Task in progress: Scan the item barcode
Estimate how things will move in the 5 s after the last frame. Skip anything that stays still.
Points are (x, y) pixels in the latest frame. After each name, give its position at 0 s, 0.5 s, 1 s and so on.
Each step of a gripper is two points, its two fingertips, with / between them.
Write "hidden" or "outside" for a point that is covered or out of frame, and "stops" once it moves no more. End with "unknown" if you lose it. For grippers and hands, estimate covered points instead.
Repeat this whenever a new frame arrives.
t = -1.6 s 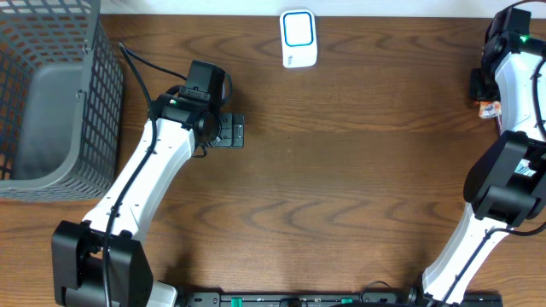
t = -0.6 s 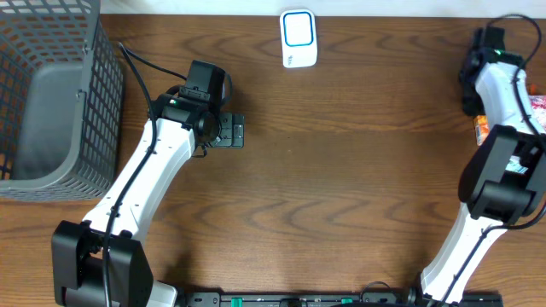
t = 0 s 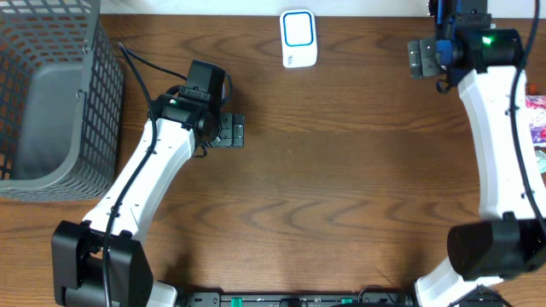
robot's right gripper: (423, 58)/(477, 46) (418, 78)/(476, 72) (399, 118)/(450, 118) (392, 134)/(439, 137) (391, 140)/(438, 143) (391, 140)/(438, 143) (392, 140)/(439, 144) (403, 156)/(453, 160) (408, 193)/(461, 196) (408, 182)/(461, 181) (392, 179)/(441, 174)

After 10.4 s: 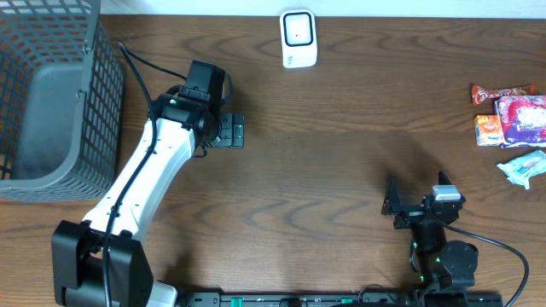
robot's left gripper: (195, 129)/(235, 134) (194, 129)/(235, 134) (194, 129)/(235, 134) (191, 133)/(231, 141) (178, 145)/(220, 154) (166, 168)/(210, 175) (161, 172)/(206, 179) (152, 176)/(199, 182) (142, 167)/(191, 169) (140, 163)/(189, 165) (153, 170)/(199, 175)

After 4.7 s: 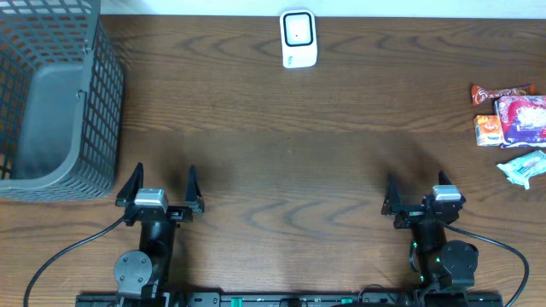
robot's left gripper: (141, 163)/(190, 166) (154, 171)/(199, 176) stops

